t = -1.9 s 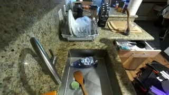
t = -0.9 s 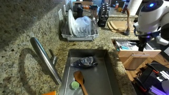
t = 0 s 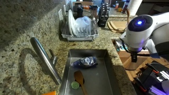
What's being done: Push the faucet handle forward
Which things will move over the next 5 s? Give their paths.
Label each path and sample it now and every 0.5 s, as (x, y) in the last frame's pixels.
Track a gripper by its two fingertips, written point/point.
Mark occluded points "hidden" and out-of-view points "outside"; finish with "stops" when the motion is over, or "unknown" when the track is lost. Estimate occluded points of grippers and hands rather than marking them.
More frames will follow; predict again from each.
gripper: (132, 48)/(133, 59) (126, 51)/(130, 64) (117, 51)/(122, 63) (102, 42)/(109, 53) (100, 43)/(106, 54) (82, 48)/(86, 56) (78, 47)/(81, 55) (64, 48)/(66, 57) (61, 46)/(62, 55) (59, 47)/(60, 55) (56, 45)/(56, 54)

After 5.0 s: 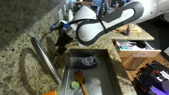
gripper: (56, 45)/(56, 54) (56, 45)/(56, 54) (56, 45)/(55, 54) (53, 44)/(53, 52) (54, 44)/(53, 53) (54, 44)/(53, 53) (54, 44)/(52, 53) (54, 46)/(53, 52) (53, 49)/(53, 51) (53, 48)/(52, 53) (53, 46)/(52, 54)

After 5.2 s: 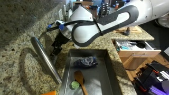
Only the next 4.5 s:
gripper: (53, 46)/(52, 55) (52, 47)/(51, 52) (52, 50)/(51, 51) (52, 50)/(52, 51) (53, 48)/(53, 49) (61, 30)/(60, 31) (61, 28)/(60, 32) (61, 28)/(60, 32) (65, 34)/(62, 40) (65, 33)/(62, 41)

